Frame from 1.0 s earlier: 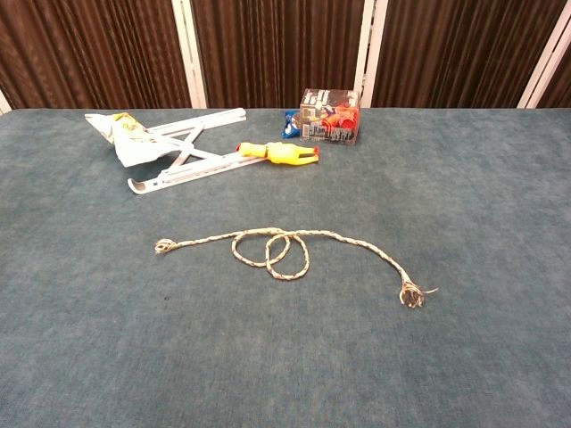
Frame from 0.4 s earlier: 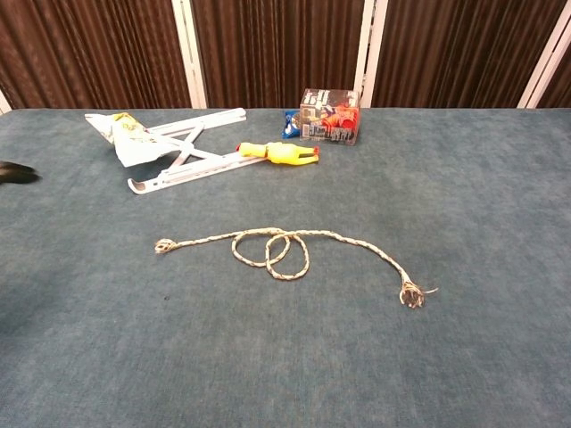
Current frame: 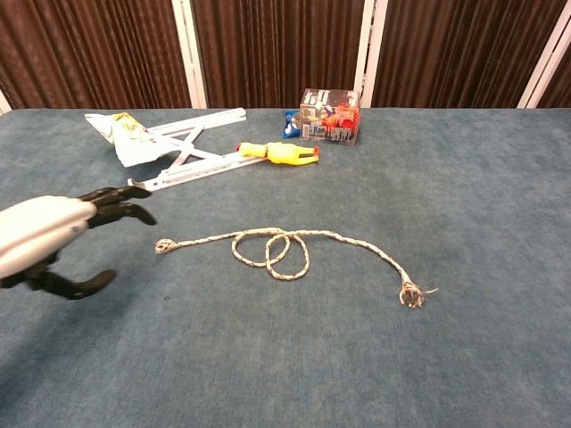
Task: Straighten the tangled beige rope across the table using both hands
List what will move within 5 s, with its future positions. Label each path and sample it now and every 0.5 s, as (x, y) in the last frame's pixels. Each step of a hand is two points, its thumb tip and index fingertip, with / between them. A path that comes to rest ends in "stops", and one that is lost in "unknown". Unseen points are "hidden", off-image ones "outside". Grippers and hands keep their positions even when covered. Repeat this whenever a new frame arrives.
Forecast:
beige rope: (294, 254) (294, 254) (294, 254) (294, 254) (294, 254) (292, 254) (285, 254) (280, 254) (277, 254) (275, 255) (272, 254)
left robot hand: (114, 273)/(155, 223) (160, 258)/(180, 234) (163, 254)/(177, 239) (165, 253)/(172, 243) (167, 252)/(170, 247) (161, 246)/(163, 242) (140, 237)/(142, 232) (128, 231)/(130, 225) (124, 226)/(126, 221) (121, 222)/(123, 217) (114, 216)/(116, 211)
right robot hand: outside outside outside outside outside outside (522, 300)/(480, 247) (441, 300)/(414, 267) (420, 298)/(403, 278) (416, 296)/(408, 285) (418, 288)/(414, 282)

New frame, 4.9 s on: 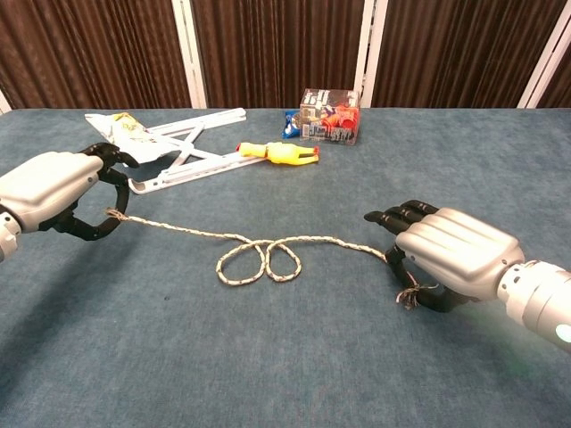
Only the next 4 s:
beige rope: (274, 255) (267, 248) (280, 232) (291, 179) (299, 182) (305, 196) (317, 214) (339, 236) (339, 236)
left robot hand: (118, 219)/(120, 214) (99, 204)/(101, 199) (53, 183)/(54, 177) (8, 177)/(10, 171) (8, 182)/(10, 176) (14, 196)/(16, 190) (22, 218)/(24, 213) (34, 228)/(62, 191) (0, 169)/(11, 117)
right robot hand: (415, 294)/(411, 288) (431, 265)/(426, 258) (498, 197)/(494, 189) (569, 163)/(569, 155) outside outside outside outside outside

